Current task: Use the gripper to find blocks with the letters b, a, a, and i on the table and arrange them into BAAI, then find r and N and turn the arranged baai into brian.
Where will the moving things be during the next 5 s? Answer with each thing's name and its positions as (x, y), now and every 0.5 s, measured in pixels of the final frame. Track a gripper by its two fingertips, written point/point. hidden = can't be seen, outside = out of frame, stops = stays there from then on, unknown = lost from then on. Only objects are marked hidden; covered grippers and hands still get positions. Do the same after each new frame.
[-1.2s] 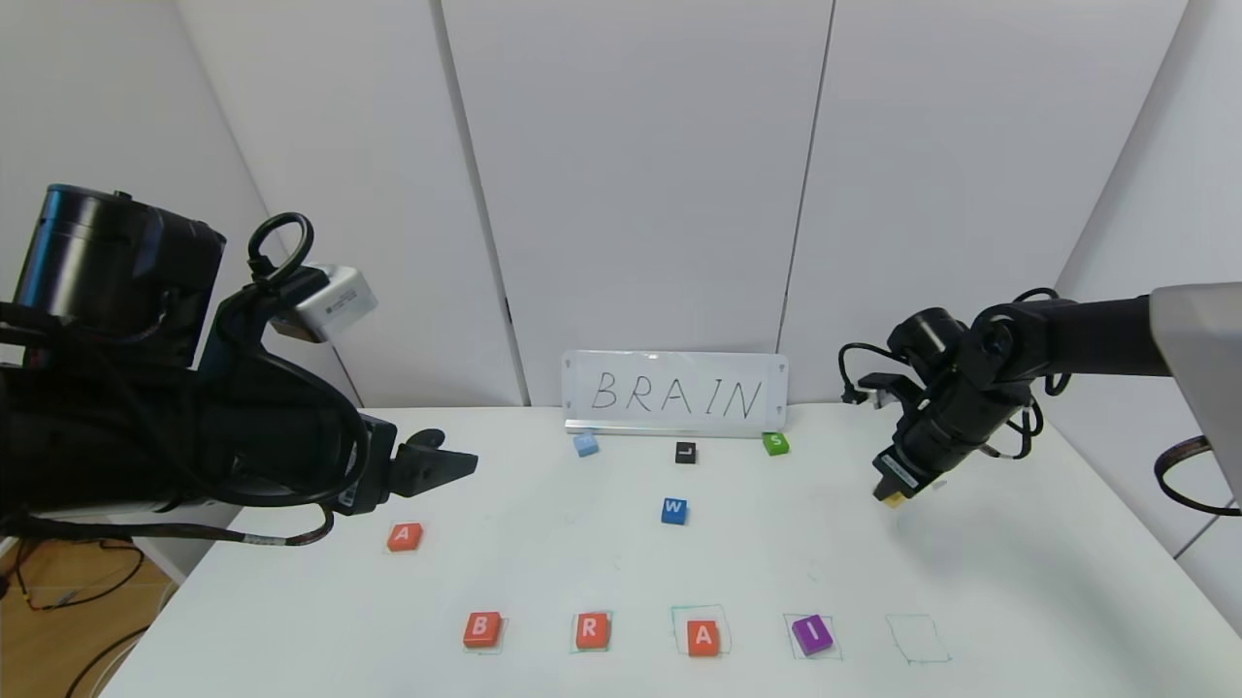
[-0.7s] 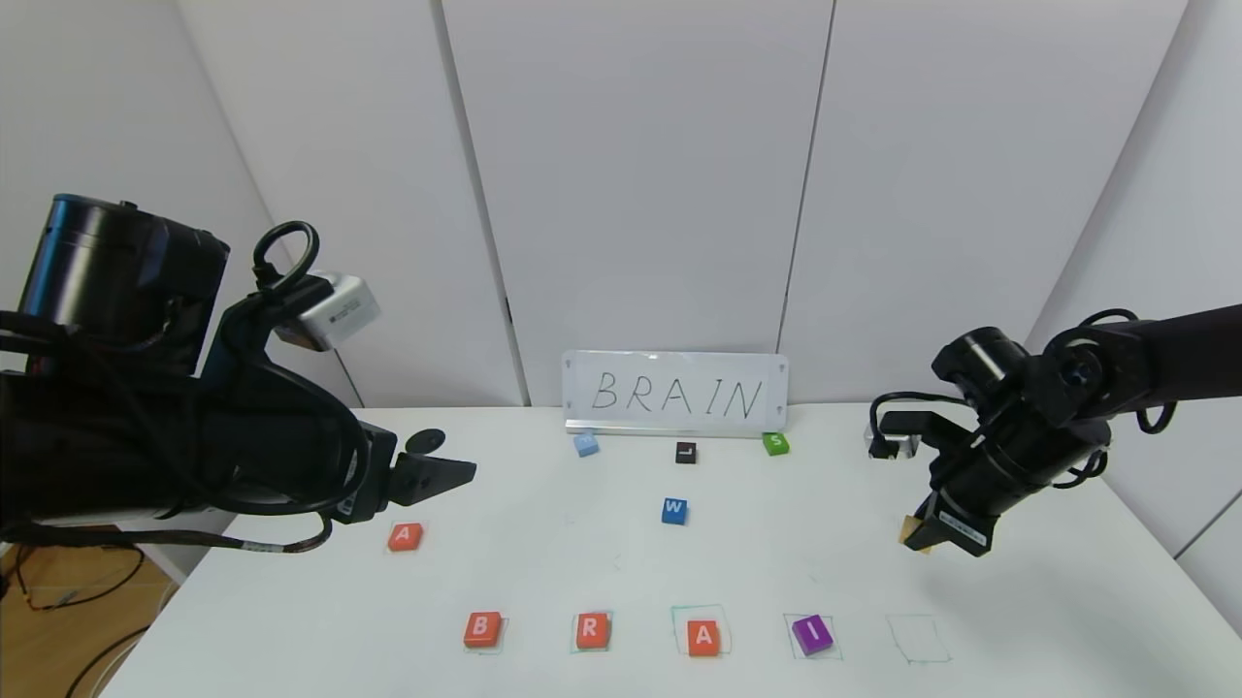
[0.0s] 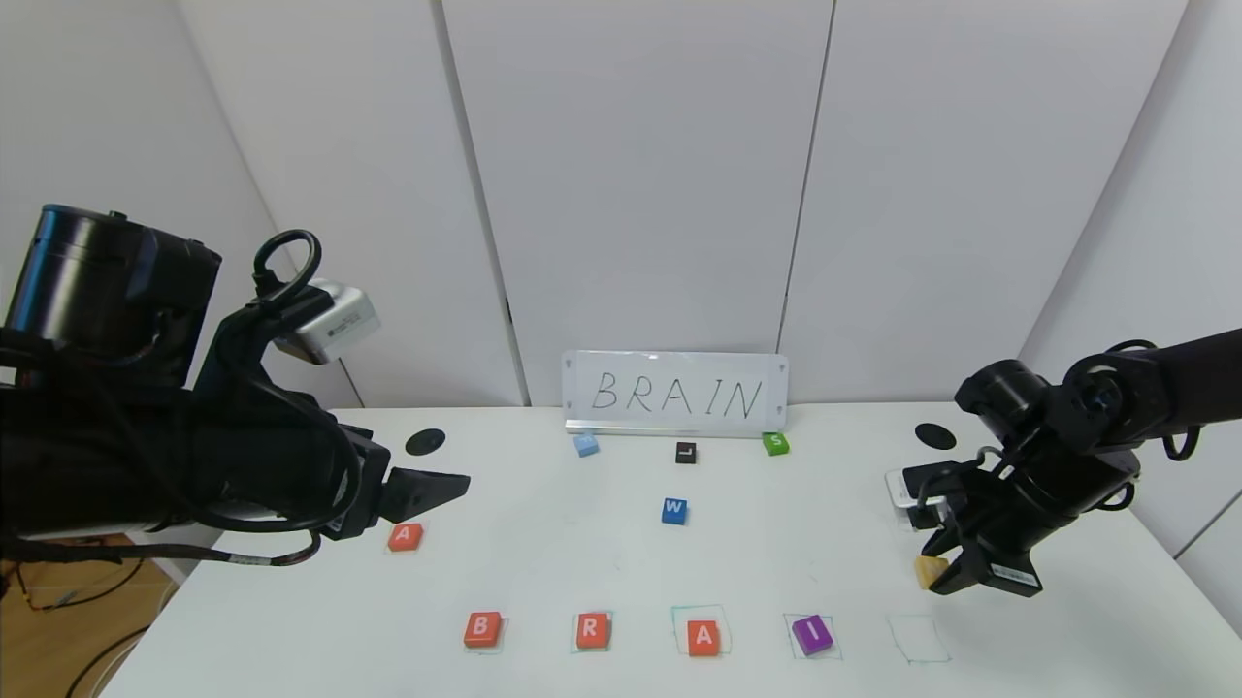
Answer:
yellow N block: (933, 572) (938, 600) (918, 611) (919, 620) (916, 628) stops
robot's left gripper: (366, 443)/(462, 484) (367, 453)/(461, 500) (373, 458)/(466, 506) (375, 461)/(467, 510) (376, 462)/(467, 512) (376, 463)/(467, 513) (376, 462)/(467, 513) (377, 463)/(469, 515) (376, 461)/(468, 513) (367, 453)/(461, 506) (356, 441)/(453, 491)
robot's right gripper: (943, 595)/(935, 569) (949, 623)/(936, 596) (931, 635)/(919, 607) (930, 646)/(918, 618) (928, 652)/(916, 625) (928, 657)/(916, 630) (930, 661)/(918, 633) (944, 681)/(913, 609) (926, 661)/(900, 577) (935, 627)/(921, 543) (972, 620)/(965, 529)

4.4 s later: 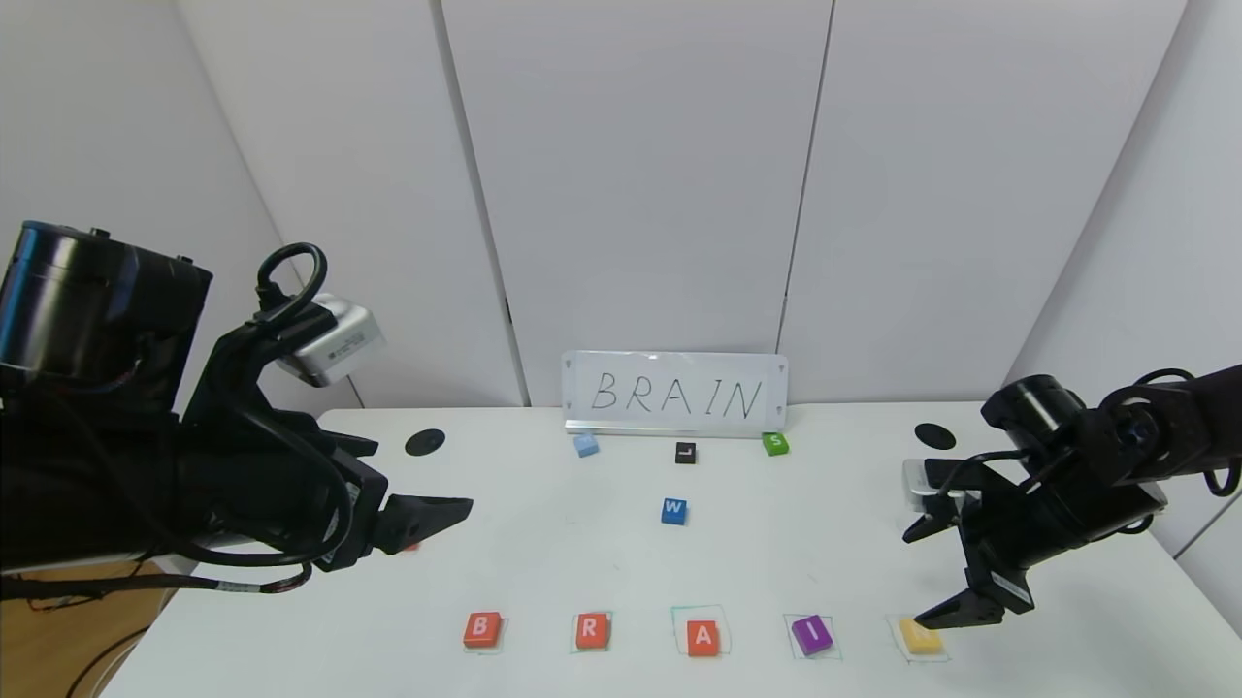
robot's left gripper: (369, 454)/(463, 507) (357, 444)/(454, 495) (352, 431)/(450, 477) (333, 418)/(437, 455) (185, 369)/(319, 388) (40, 372)/(197, 392) outside outside outside outside outside
robot's right gripper: (932, 630)/(917, 547) (968, 635)/(956, 542) (969, 561)/(1013, 504) (1014, 462)/(1105, 436) (1163, 377)/outside outside outside stops

